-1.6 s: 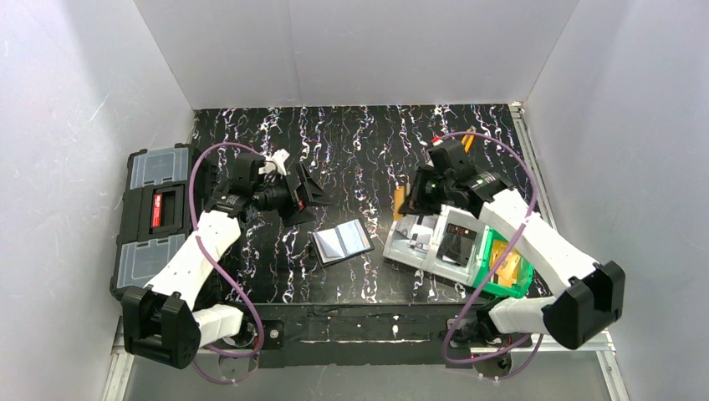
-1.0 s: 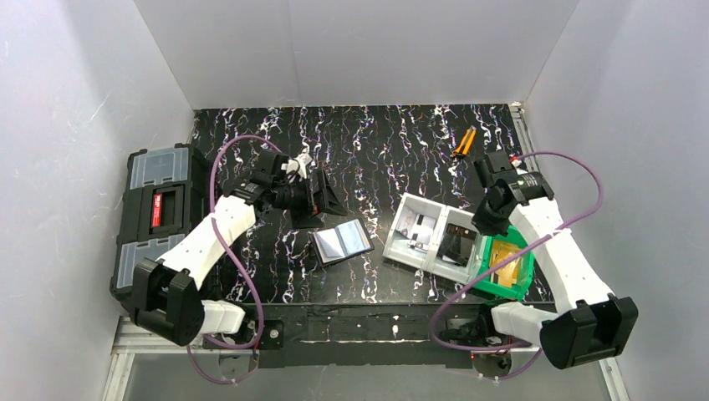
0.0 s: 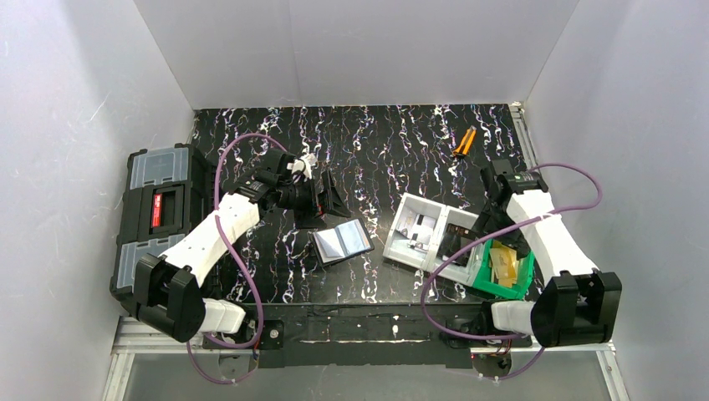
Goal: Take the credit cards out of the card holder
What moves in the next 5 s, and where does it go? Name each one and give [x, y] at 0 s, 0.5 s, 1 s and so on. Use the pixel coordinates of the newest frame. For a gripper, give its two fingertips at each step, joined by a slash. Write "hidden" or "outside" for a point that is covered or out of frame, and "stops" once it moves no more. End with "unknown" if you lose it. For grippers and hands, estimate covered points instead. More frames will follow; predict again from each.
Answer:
robot's left gripper: [327, 222]/[350, 215] [323, 227]/[347, 218] [300, 244]/[328, 233] [289, 249]/[318, 237] [289, 250]/[318, 237] [295, 249]/[320, 238] [321, 234]/[326, 231] [335, 236]/[336, 235] [337, 243]/[337, 243] stops
robot's right gripper: [487, 241]/[519, 257] [446, 212]/[479, 226] [368, 210]/[397, 212] [351, 235]/[371, 232] [345, 243]/[362, 239] [349, 245]/[360, 243] [344, 251]/[349, 250] [343, 251]/[346, 251] [341, 246]/[352, 247] [346, 230]/[362, 232] [345, 236]/[355, 238]

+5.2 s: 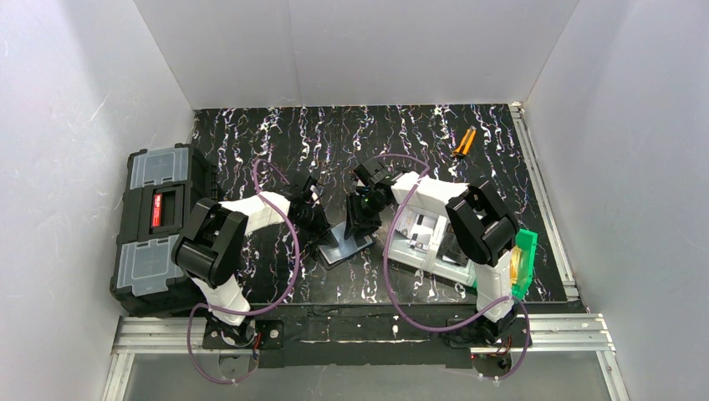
robot's left gripper: [336, 244]/[336, 244] [323, 239]/[325, 238] [315, 240]/[317, 240] [311, 238]/[313, 237] [306, 229]/[308, 228] [311, 229]/[313, 228] [327, 231]/[329, 230] [338, 244]/[341, 243] [339, 247]/[342, 246] stops
robot's right gripper: [345, 236]/[354, 238] [352, 242]/[352, 242] [338, 242]/[339, 242] [323, 239]/[337, 242] [308, 239]/[326, 242] [306, 240]/[327, 245] [328, 222]/[349, 228] [354, 243]/[363, 244] [357, 247]/[362, 247] stops

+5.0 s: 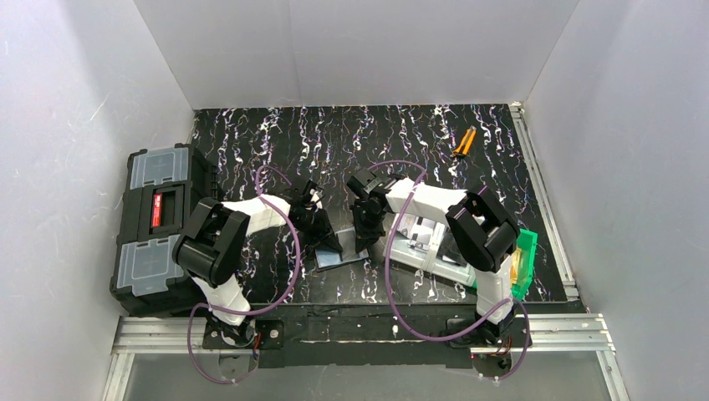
black credit card: [349, 245] [348, 245] [345, 246] [339, 246] [333, 247] [327, 246] [324, 246] stops
robot's left gripper: [341, 250]/[342, 249] [339, 249]/[340, 249] [335, 250]/[335, 250] [327, 250]/[327, 250] [322, 248]/[322, 248] [322, 247]/[322, 247] [321, 244]/[321, 244] [322, 234]/[322, 234] [315, 235]/[320, 233] [313, 239]/[313, 239] [311, 241]/[311, 241]
robot's right gripper: [356, 250]/[359, 250] [358, 250]/[359, 250] [358, 250]/[358, 250] [358, 250]/[358, 250] [358, 250]/[359, 250] [357, 249]/[360, 249] [352, 243]/[365, 244] [340, 223]/[364, 226] [338, 222]/[360, 226] [331, 240]/[347, 243] [326, 244]/[342, 248]

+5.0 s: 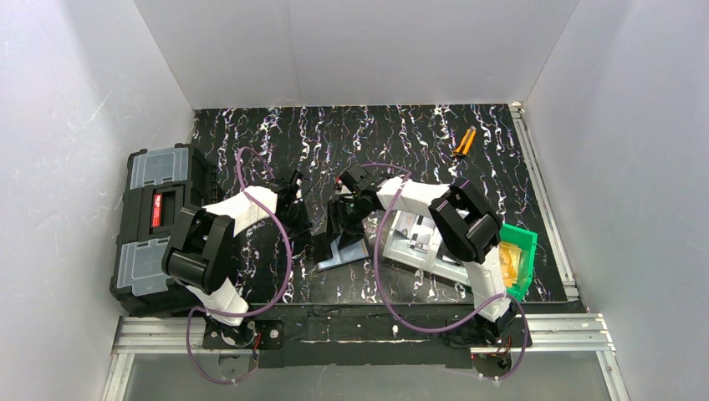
robot's left gripper: [311, 241]/[311, 241] [311, 241]/[311, 241] [312, 241]/[312, 241] [309, 220]/[315, 218] [312, 232]/[319, 230] [318, 243]/[326, 238] [317, 245]/[326, 240] [318, 248]/[326, 241] [323, 243]/[323, 243] stops
robot's right gripper: [324, 245]/[338, 248] [322, 249]/[331, 252] [323, 249]/[323, 249] [322, 246]/[322, 246] [329, 246]/[329, 246] [328, 244]/[328, 244] [328, 244]/[328, 244] [328, 243]/[328, 243] [330, 242]/[334, 247] stops

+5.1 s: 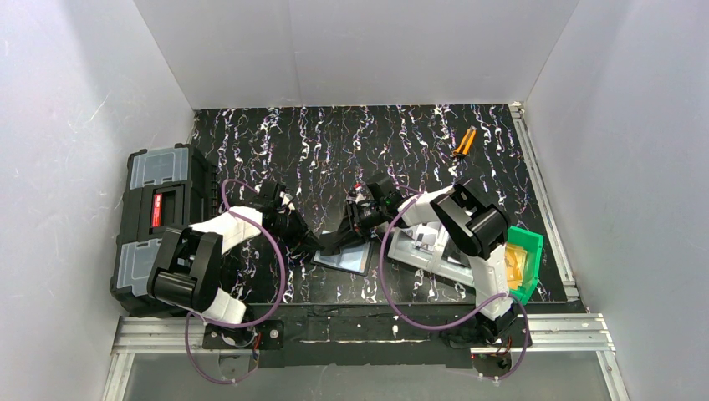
black credit card: [329, 243] [333, 247] [325, 244] [335, 235] [384, 222] [438, 233] [459, 247] [463, 244] stops
robot's left gripper: [322, 247]/[322, 247] [321, 248]/[321, 248] [318, 252]/[318, 252] [306, 241]/[322, 232] [305, 234]/[322, 226] [307, 232]/[323, 224] [307, 233]/[323, 225] [322, 239]/[340, 235] [343, 250]/[360, 253] [347, 253]/[356, 256] [347, 251]/[347, 251]
robot's right gripper: [330, 244]/[334, 248] [334, 250]/[336, 252] [332, 246]/[332, 246] [341, 239]/[341, 239] [392, 222]/[392, 222] [457, 237]/[457, 237] [462, 243]/[472, 248] [440, 210]/[465, 223] [425, 204]/[449, 217] [417, 208]/[441, 220] [401, 213]/[424, 223]

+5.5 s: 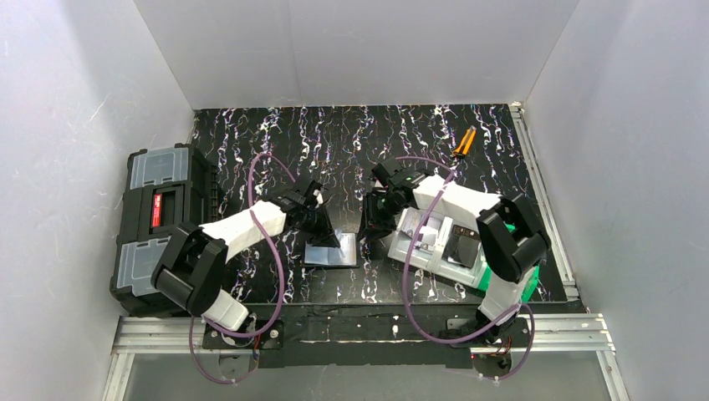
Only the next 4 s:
robot's left gripper: [339, 244]/[339, 244] [337, 248]/[337, 248] [328, 250]/[335, 247] [303, 242]/[312, 240] [305, 246]/[307, 246] [315, 244]/[317, 243] [327, 250]/[332, 248] stops
robot's right gripper: [357, 239]/[365, 241] [344, 244]/[349, 245] [333, 242]/[337, 243] [318, 242]/[323, 243] [313, 253]/[318, 253] [318, 235]/[324, 236] [340, 246]/[350, 247] [343, 252]/[350, 252] [346, 253]/[348, 253]

